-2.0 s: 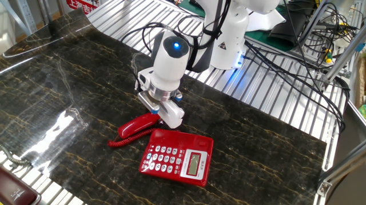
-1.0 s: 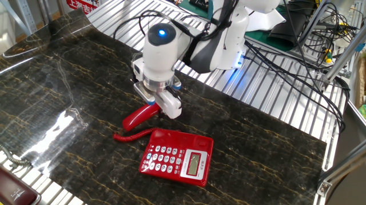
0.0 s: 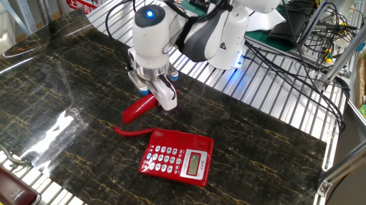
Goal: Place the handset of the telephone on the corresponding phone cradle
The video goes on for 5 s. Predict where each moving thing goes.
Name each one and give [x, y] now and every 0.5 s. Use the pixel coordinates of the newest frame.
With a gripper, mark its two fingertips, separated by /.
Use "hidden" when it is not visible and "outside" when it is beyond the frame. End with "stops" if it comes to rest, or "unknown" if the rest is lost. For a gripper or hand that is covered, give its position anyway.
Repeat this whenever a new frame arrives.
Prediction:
red telephone handset: [149, 105] [150, 103] [162, 108] [168, 110] [169, 113] [170, 115] [170, 118] [170, 121] [171, 122] [172, 124] [178, 125]
gripper: [152, 100]/[159, 110] [155, 101]/[160, 111] [166, 107]/[169, 117] [173, 110]/[174, 121] [174, 113]/[174, 124] [175, 115]/[175, 126] [174, 118]/[177, 130] [175, 120]/[175, 132] [175, 121]/[175, 133] [174, 121]/[176, 133] [181, 121]/[185, 134]

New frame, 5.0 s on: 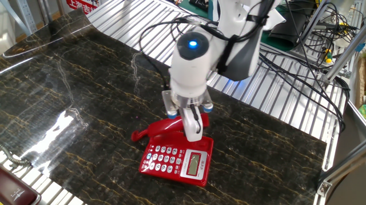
red telephone handset: [178, 125] [182, 124] [182, 126] [180, 128] [177, 130] [176, 130] [175, 129] [175, 128] [178, 126] [181, 126] [184, 129]
gripper: [181, 121]/[185, 134] [188, 122]/[189, 135] [187, 125]/[187, 138] [184, 130]/[182, 142] [183, 130]/[183, 142] [181, 130]/[181, 142] [180, 129]/[180, 141] [180, 128]/[179, 140] [183, 125]/[183, 138] [185, 126]/[183, 139] [190, 130]/[188, 142]

